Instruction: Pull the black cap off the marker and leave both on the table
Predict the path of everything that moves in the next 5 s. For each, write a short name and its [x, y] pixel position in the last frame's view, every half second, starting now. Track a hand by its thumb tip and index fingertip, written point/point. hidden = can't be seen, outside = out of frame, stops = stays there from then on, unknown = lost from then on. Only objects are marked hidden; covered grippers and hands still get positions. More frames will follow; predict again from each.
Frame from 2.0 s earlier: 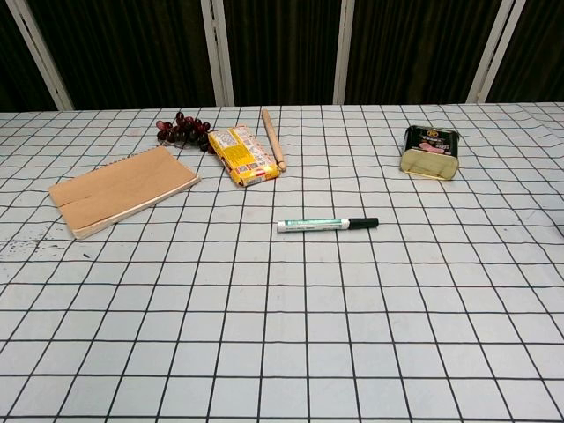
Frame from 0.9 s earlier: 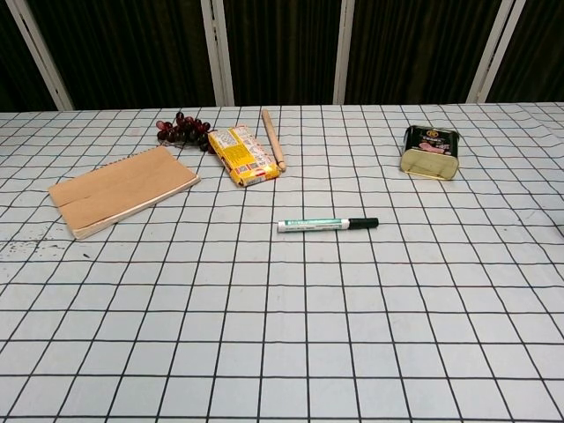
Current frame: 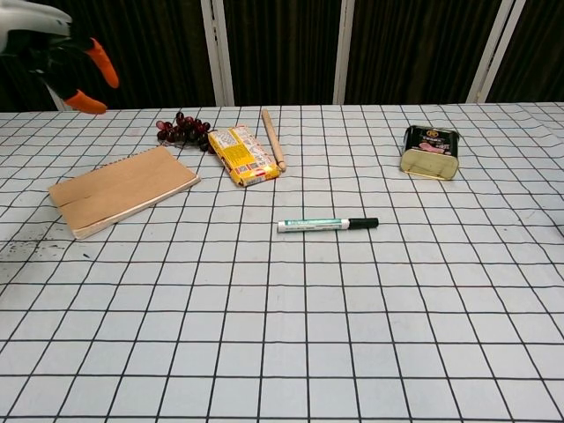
white and green marker: [318, 225] [318, 225] [318, 225] [318, 225] [318, 225] [318, 225] [318, 224] [319, 225] [319, 221] [312, 189] [280, 112]
black marker cap: [364, 223] [364, 223] [364, 223] [364, 223] [364, 223] [364, 223] [364, 223] [365, 223] [364, 220] [359, 187] [332, 107]
left robot hand: [104, 109]/[115, 85] [188, 121]/[194, 100] [261, 176]/[263, 151] [297, 217]/[297, 190] [316, 236]/[315, 214] [304, 237]/[305, 217] [299, 234]/[300, 217] [297, 236]/[299, 219] [297, 232]/[298, 216] [292, 200]/[290, 183] [253, 124]/[253, 107]

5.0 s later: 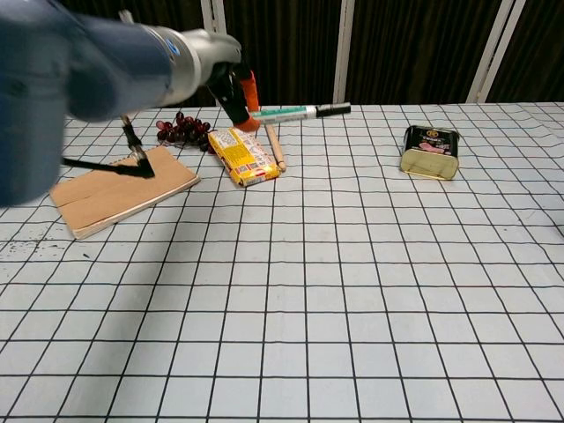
white and green marker: [282, 115] [251, 76] [271, 82] [286, 85] [283, 83] [285, 87] [285, 87] [279, 90] [269, 90] [267, 91] [272, 91]
black marker cap: [333, 109] [309, 72] [330, 78] [345, 80] [342, 79] [345, 84] [345, 84] [338, 89] [328, 90] [326, 91] [331, 91]
left robot hand: [256, 127]/[255, 110] [221, 86]/[223, 70] [241, 93]/[242, 76] [256, 96]/[256, 79] [253, 94]/[253, 78] [256, 98]/[256, 82] [256, 98]/[256, 82] [250, 99]/[251, 84] [240, 99]/[240, 84] [237, 100]/[237, 84] [243, 100]/[243, 84]
right robot hand: outside outside [389, 90]/[364, 37] [317, 91]/[308, 51] [334, 88]/[328, 71] [345, 91]/[342, 73] [345, 93]/[345, 78] [345, 96]/[345, 81] [351, 101]/[352, 85] [342, 100]/[335, 79] [335, 101]/[331, 82]

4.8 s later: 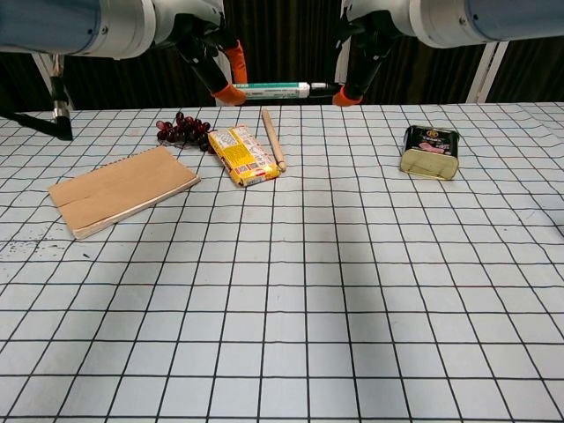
white and green marker: [271, 91] [274, 93] [277, 93] [275, 93] [270, 92] [213, 126] [196, 171] [196, 212] [194, 226] [190, 232] [189, 234]
black marker cap: [330, 90] [333, 92] [336, 93] [334, 94] [341, 88] [355, 123] [348, 167] [344, 228] [335, 256] [330, 263] [330, 263]
left robot hand: [241, 100]/[241, 84] [245, 100]/[245, 85] [248, 101]/[248, 86] [246, 100]/[246, 85] [234, 101]/[234, 85] [182, 136]/[183, 120] [167, 182]/[169, 167] [168, 202]/[179, 181] [78, 139]/[101, 105] outside outside
right robot hand: [336, 101]/[330, 80] [333, 100]/[331, 84] [336, 99]/[335, 85] [333, 100]/[332, 86] [340, 94]/[340, 81] [356, 128]/[357, 116] [349, 172]/[351, 161] [354, 216]/[351, 170] [381, 170]/[378, 100] [526, 131]/[527, 69] outside

